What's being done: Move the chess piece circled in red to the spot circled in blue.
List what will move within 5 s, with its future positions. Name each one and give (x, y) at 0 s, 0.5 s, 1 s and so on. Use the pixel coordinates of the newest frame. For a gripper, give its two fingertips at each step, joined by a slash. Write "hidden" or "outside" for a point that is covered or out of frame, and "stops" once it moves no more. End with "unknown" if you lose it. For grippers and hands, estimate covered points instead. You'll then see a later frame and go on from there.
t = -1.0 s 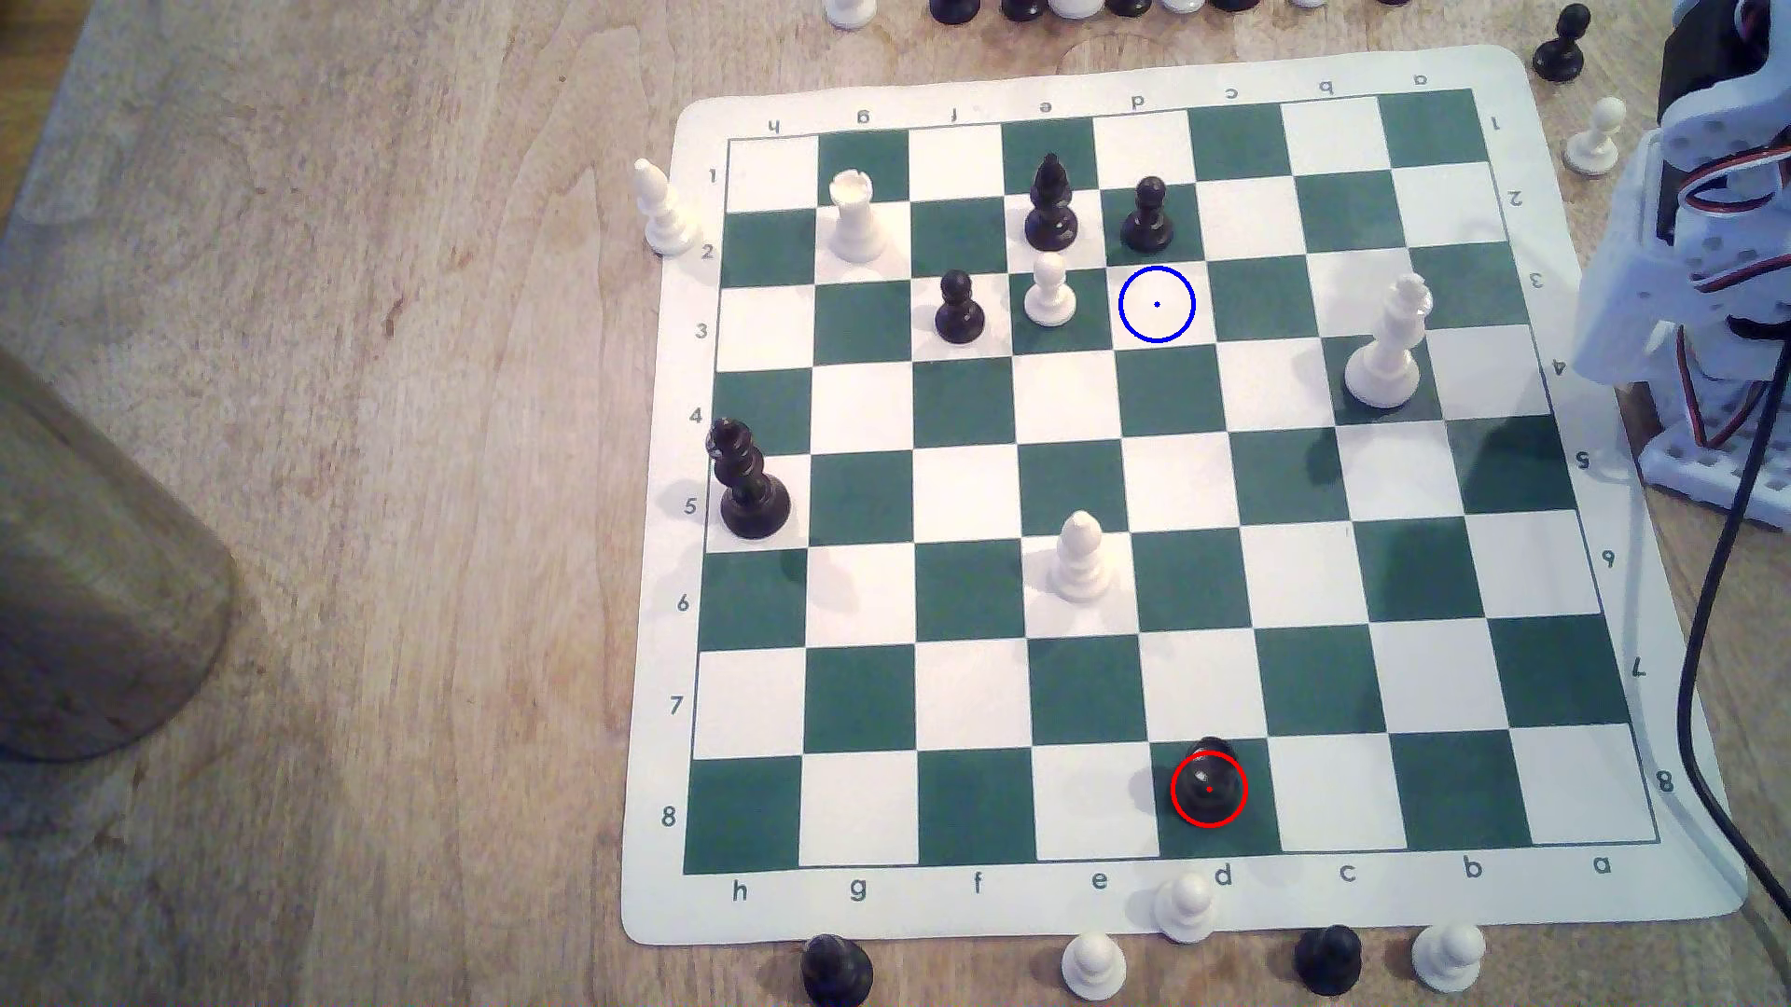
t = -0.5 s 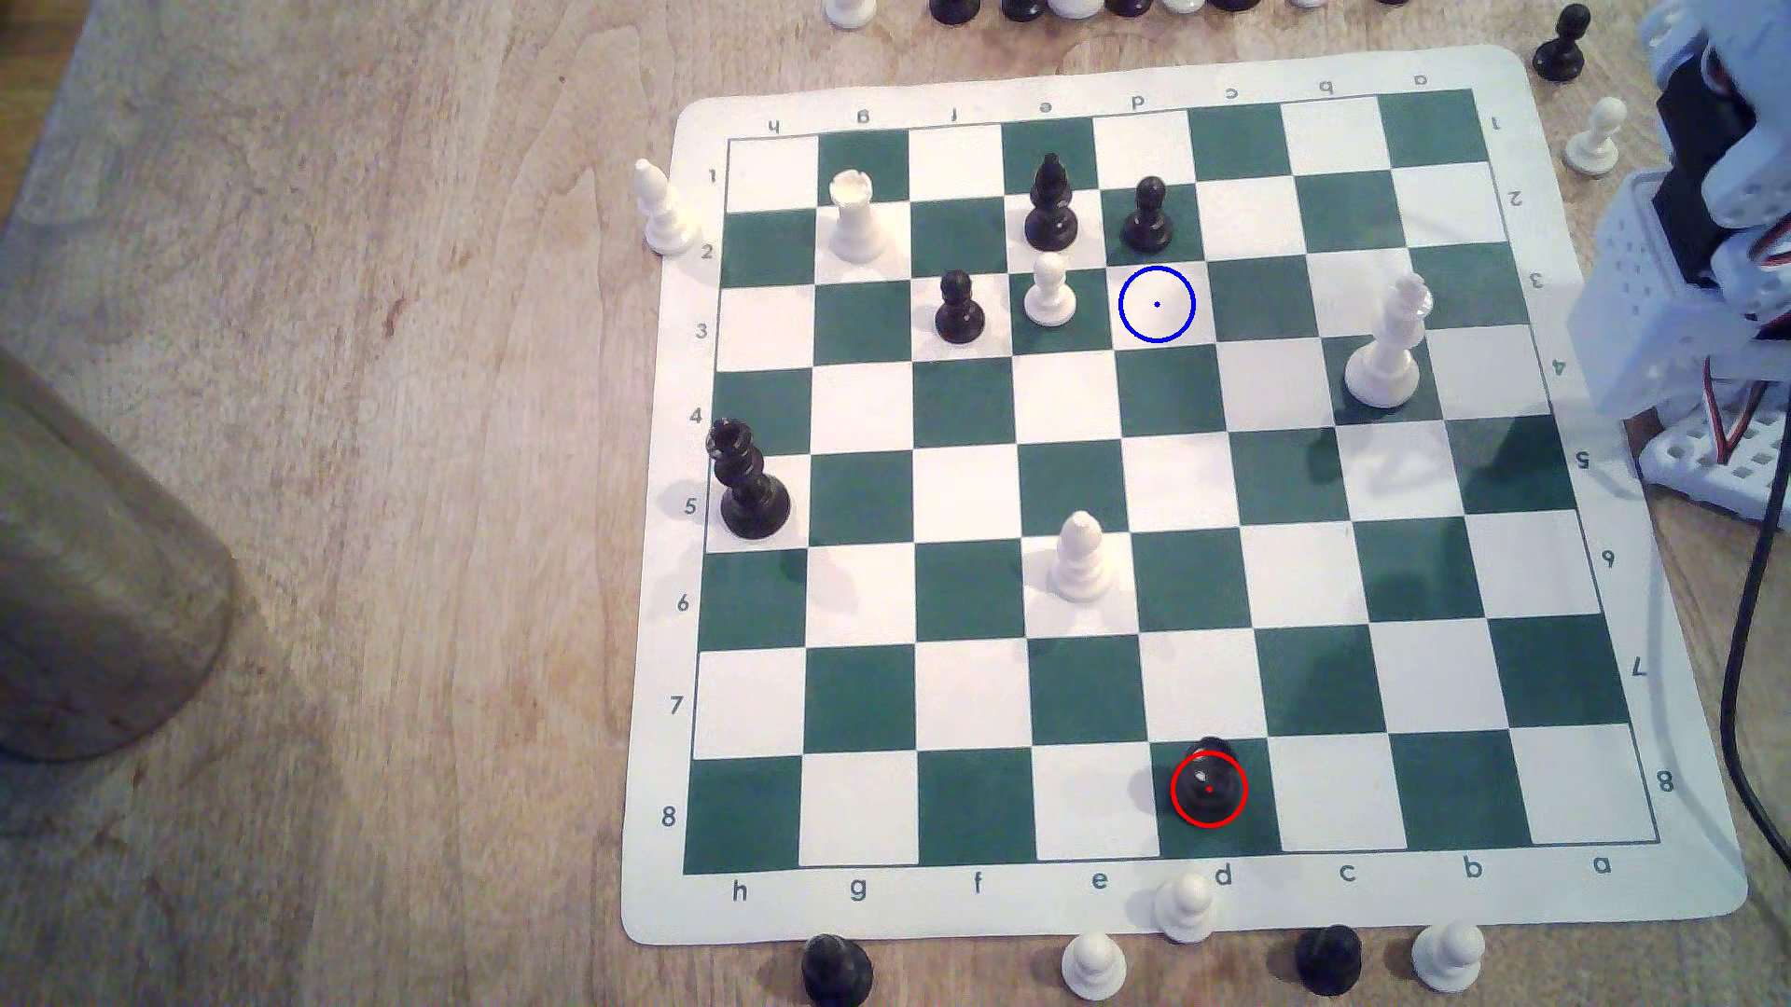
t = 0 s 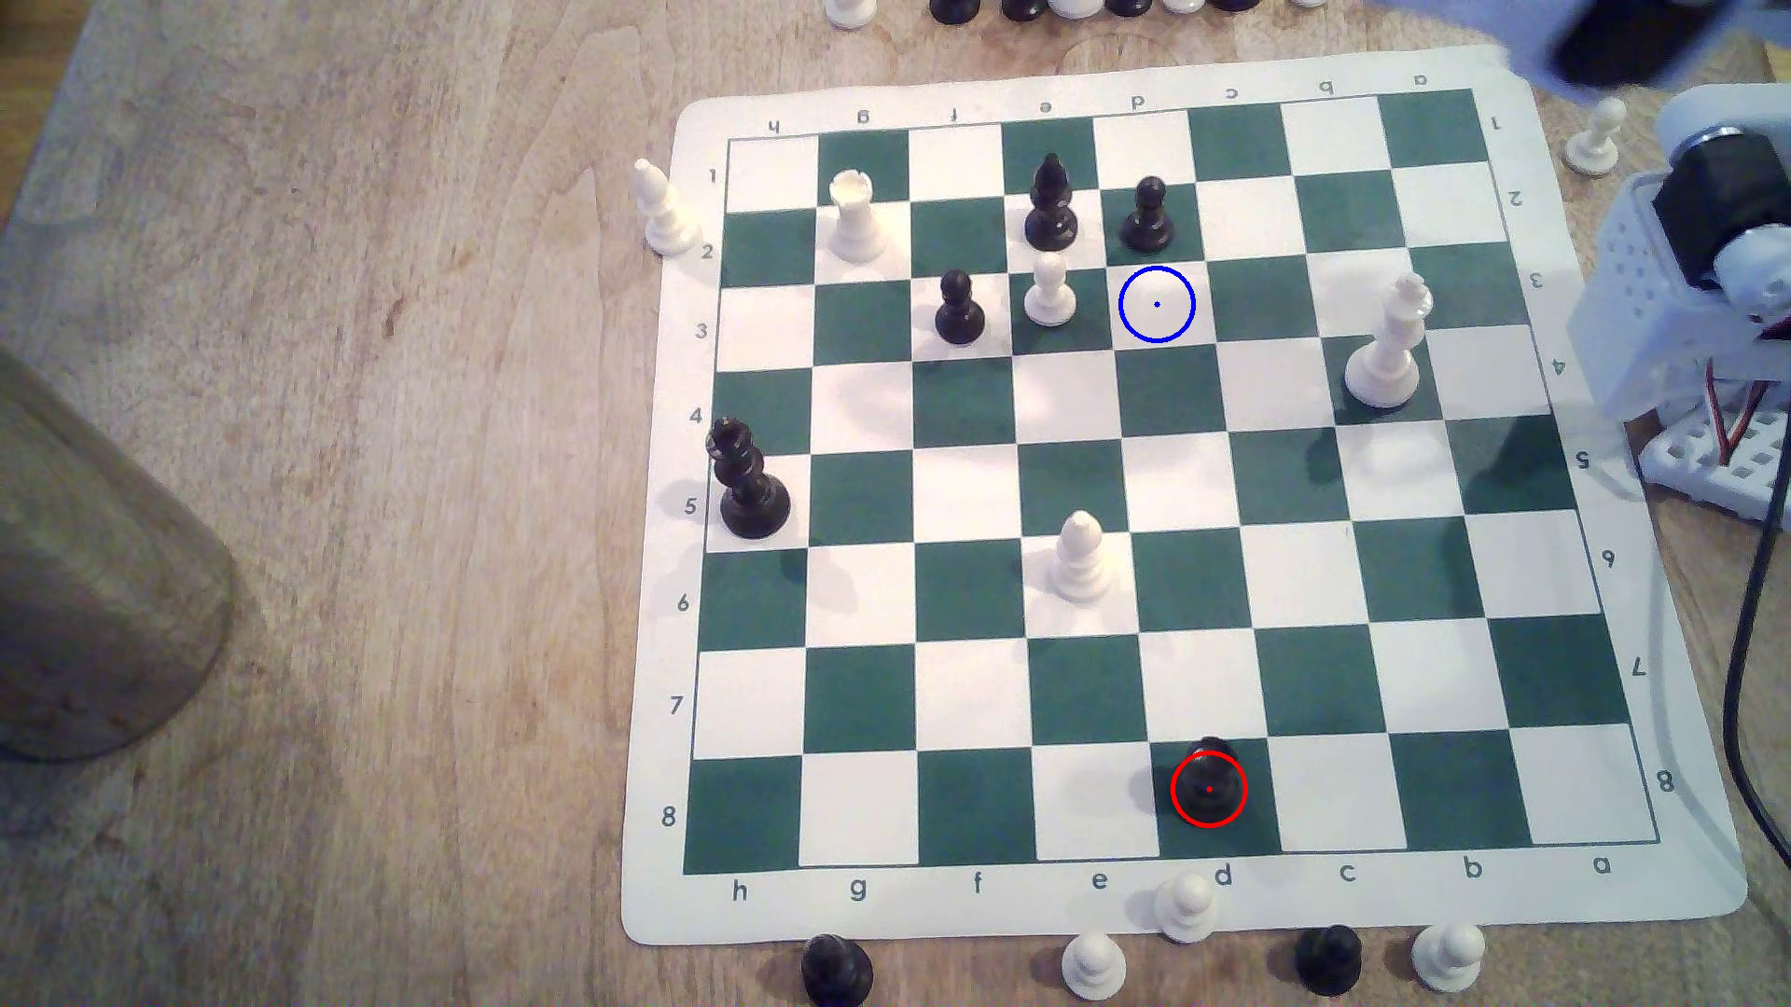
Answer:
gripper: outside (1374, 484)/(1385, 494) (1390, 634)/(1434, 668) (1277, 716)/(1331, 765) (1222, 752)/(1268, 798) (1165, 754)/(1204, 799) (1178, 758)/(1215, 801) (1185, 766)/(1217, 803) (1165, 776)/(1198, 816) (1161, 784)/(1198, 828) (1158, 787)/(1201, 839)

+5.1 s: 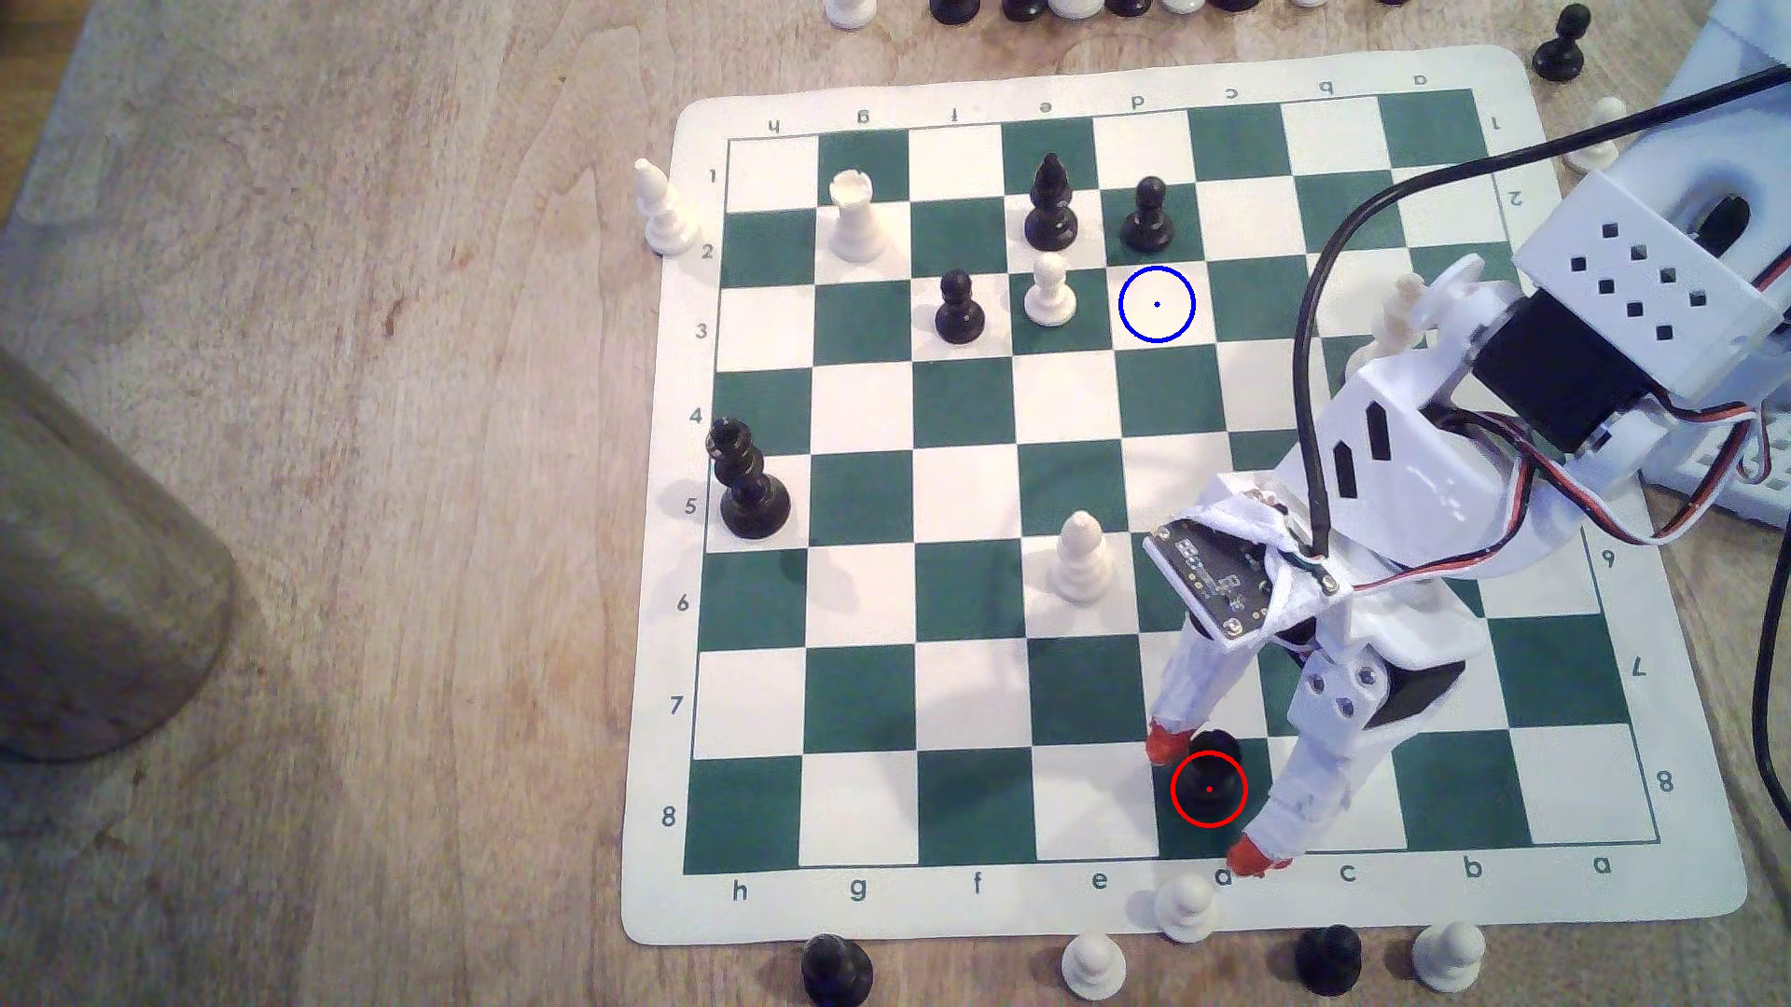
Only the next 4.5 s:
black chess pawn: (1212, 772) (1211, 771) (1204, 752) (1186, 578) (1182, 322) (1177, 261) (1162, 276) stops
gripper: (1158, 788)/(1210, 850) (1175, 781)/(1217, 831) (1183, 776)/(1203, 799) (1171, 632)/(1184, 650) (1174, 266)/(1179, 284) (1132, 219)/(1133, 235) (1116, 264)/(1117, 280) (1111, 256)/(1111, 272) (1121, 266)/(1122, 312) (1189, 250)/(1191, 313)

